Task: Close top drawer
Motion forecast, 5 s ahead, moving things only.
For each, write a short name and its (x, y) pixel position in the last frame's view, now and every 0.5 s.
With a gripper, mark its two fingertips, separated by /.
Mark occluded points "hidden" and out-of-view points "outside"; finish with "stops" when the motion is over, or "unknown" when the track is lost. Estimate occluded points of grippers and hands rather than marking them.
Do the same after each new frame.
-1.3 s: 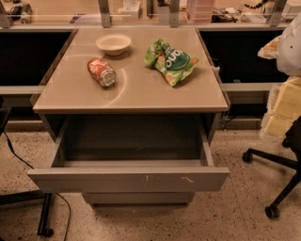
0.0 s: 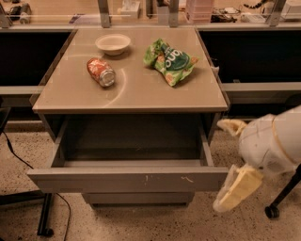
grey drawer: (130, 152) (130, 152) (130, 152) (130, 152) (130, 152) (131, 147) (131, 145) (131, 145) (131, 144) (131, 136) (131, 130)
white gripper with yellow fingers: (218, 123)/(217, 208) (184, 163)/(181, 229) (170, 189)/(167, 223) (164, 198)/(164, 206) (157, 190)/(158, 194) (156, 183)/(156, 187) (155, 180)/(155, 184) (153, 179)/(153, 182) (150, 178)/(150, 181) (148, 166)/(148, 168) (145, 156)/(145, 158)

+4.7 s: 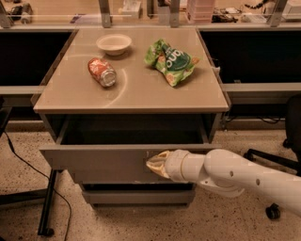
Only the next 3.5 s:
grey drawer: (131, 134) (132, 128) (132, 125) stops
white gripper with yellow fingers: (147, 162)/(147, 164) (144, 153)/(144, 155) (141, 146)/(141, 149) (145, 146)/(145, 148) (158, 154)/(158, 157) (169, 162)/(169, 165) (174, 164)/(174, 167) (179, 157)/(168, 175)

